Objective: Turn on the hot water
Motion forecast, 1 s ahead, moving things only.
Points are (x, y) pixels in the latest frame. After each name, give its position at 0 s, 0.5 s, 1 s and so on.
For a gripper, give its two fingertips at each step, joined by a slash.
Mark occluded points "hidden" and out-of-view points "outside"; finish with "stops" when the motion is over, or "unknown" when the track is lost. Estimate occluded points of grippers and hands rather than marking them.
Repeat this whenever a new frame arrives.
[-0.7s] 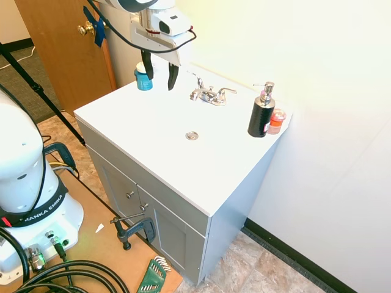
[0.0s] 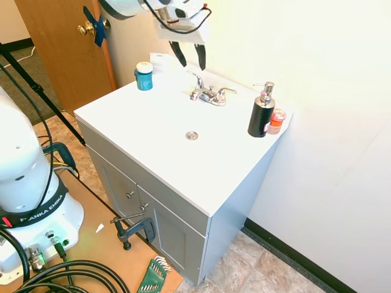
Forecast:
gripper: (201, 69)/(184, 65) (208, 62)/(193, 61) (206, 66)/(192, 66)

